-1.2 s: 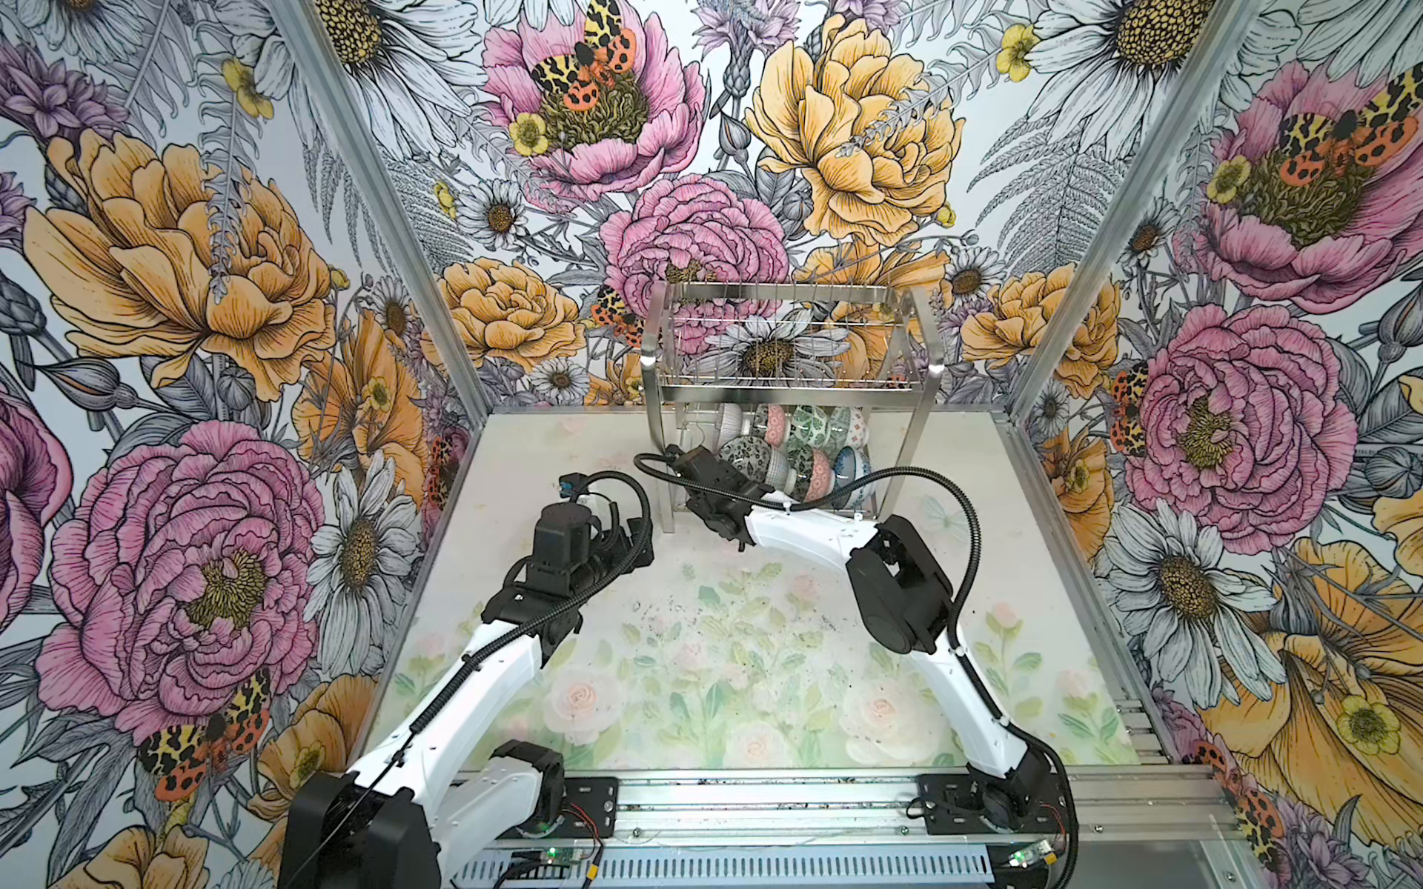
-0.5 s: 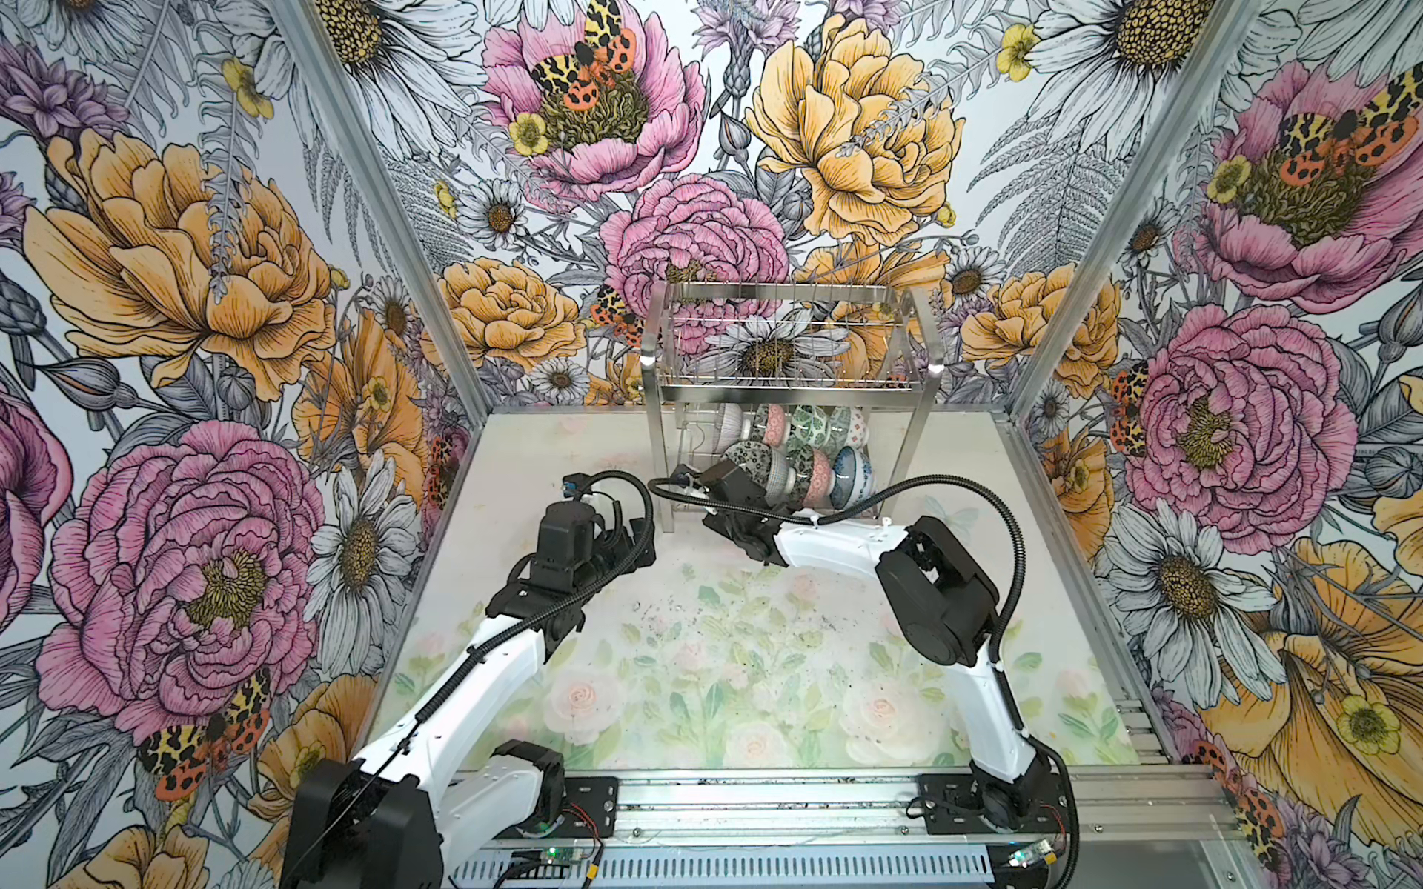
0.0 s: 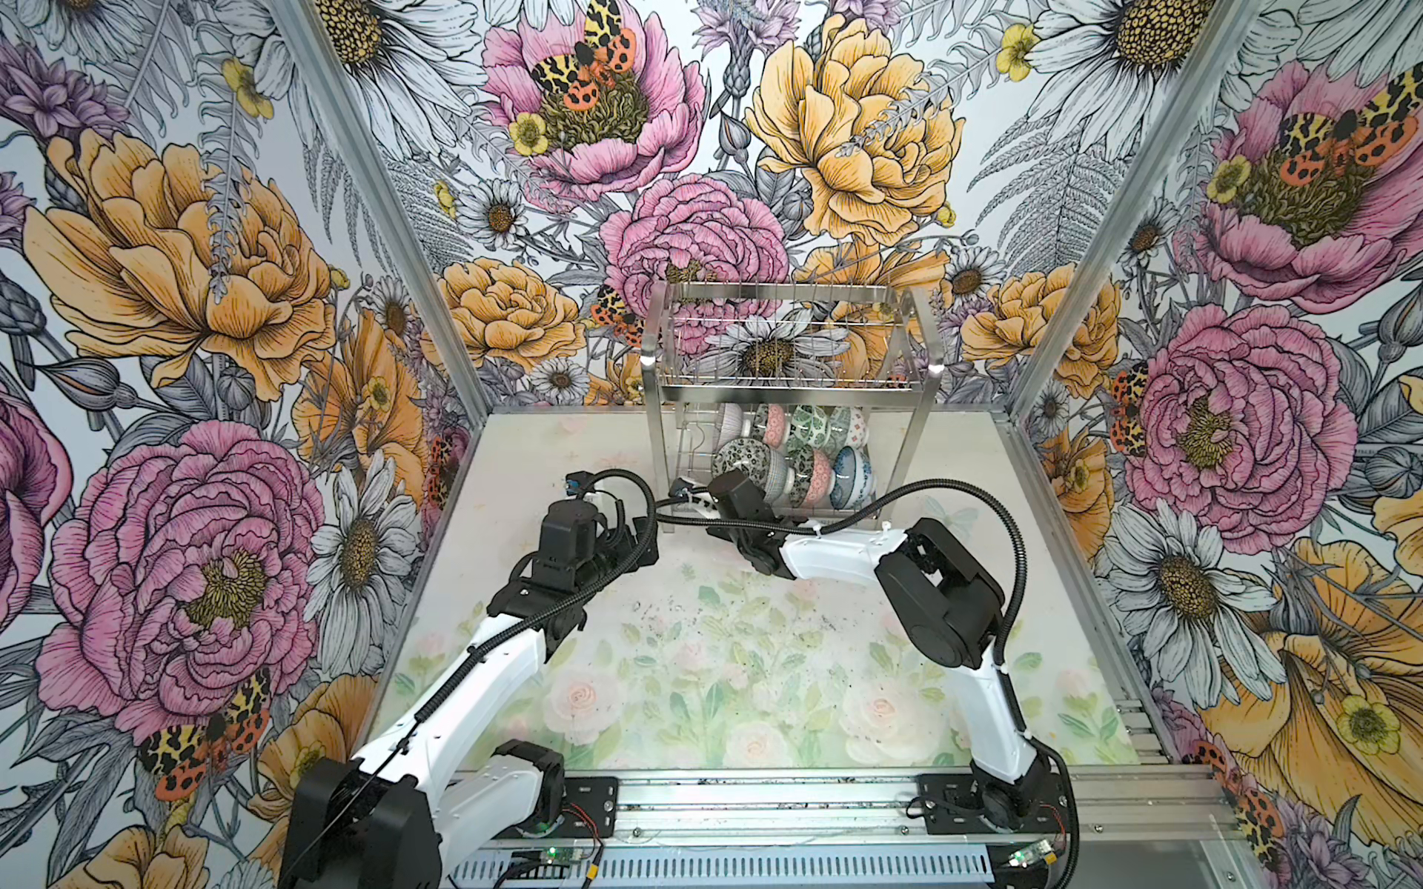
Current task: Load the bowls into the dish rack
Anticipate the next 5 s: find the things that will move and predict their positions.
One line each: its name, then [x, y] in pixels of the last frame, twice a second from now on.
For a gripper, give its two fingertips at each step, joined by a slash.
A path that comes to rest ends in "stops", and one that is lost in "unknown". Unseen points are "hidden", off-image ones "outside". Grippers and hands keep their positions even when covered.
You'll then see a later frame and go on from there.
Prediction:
black-and-white leaf-patterned bowl with pink side: [740, 462] [729, 463] [728, 504] [732, 545] [722, 547] [704, 536] [708, 525] [701, 509] [709, 491] [728, 474] [732, 469]
robot's left gripper: [602, 533]/[656, 524] [605, 534]/[658, 525] [619, 522]/[670, 515] [675, 538]/[715, 535] [700, 554]/[703, 554] [672, 534]/[675, 534] [676, 521]/[679, 521] [659, 523]/[692, 520] [566, 522]/[622, 506] [568, 534]/[624, 517] [569, 536]/[624, 519]
robot's right gripper: [721, 491]/[722, 489] [712, 480]/[713, 478] [723, 542]/[723, 539] [730, 589]/[730, 586] [726, 592]/[726, 591] [740, 566]/[775, 509] [717, 512]/[752, 498] [739, 507]/[742, 506] [743, 480]/[746, 479] [757, 455]/[759, 454] [755, 450]/[758, 449]

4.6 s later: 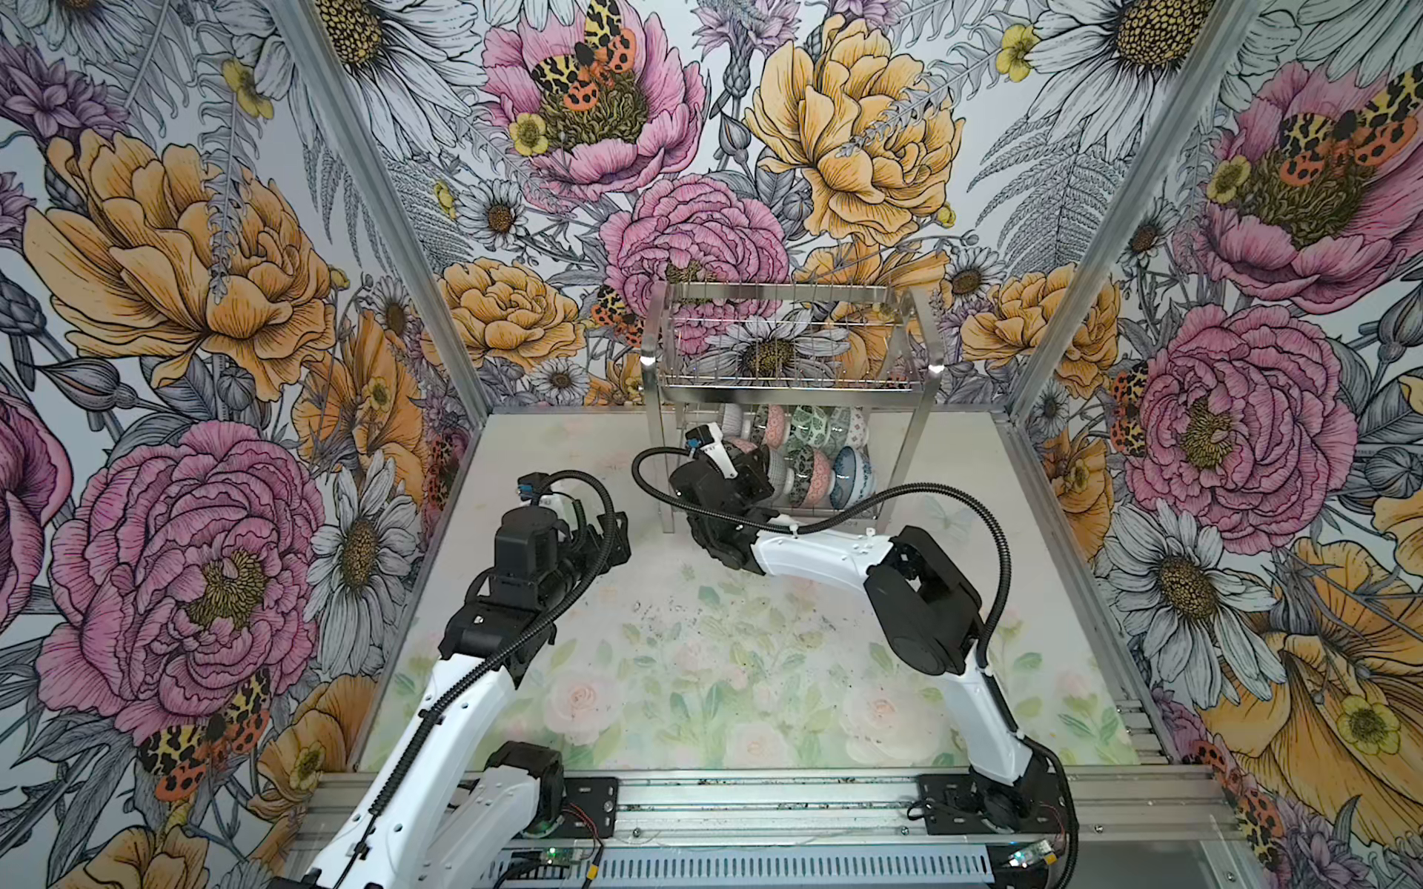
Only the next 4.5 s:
robot's left gripper: [569, 534]/[624, 517] [569, 536]/[624, 519] [569, 536]/[624, 519] [569, 536]/[624, 519] [570, 536]/[625, 519] [570, 536]/[625, 520] [570, 538]/[626, 522] [532, 563]/[594, 551] [509, 524]/[566, 509] [529, 519]/[585, 509]
robot's right gripper: [757, 452]/[760, 451] [754, 451]/[756, 450] [753, 448]/[755, 447] [748, 449]/[750, 448] [735, 460]/[742, 457] [727, 465]/[750, 453] [731, 454]/[784, 432] [912, 507]/[980, 510] [943, 527]/[1002, 538] [936, 519]/[994, 527]

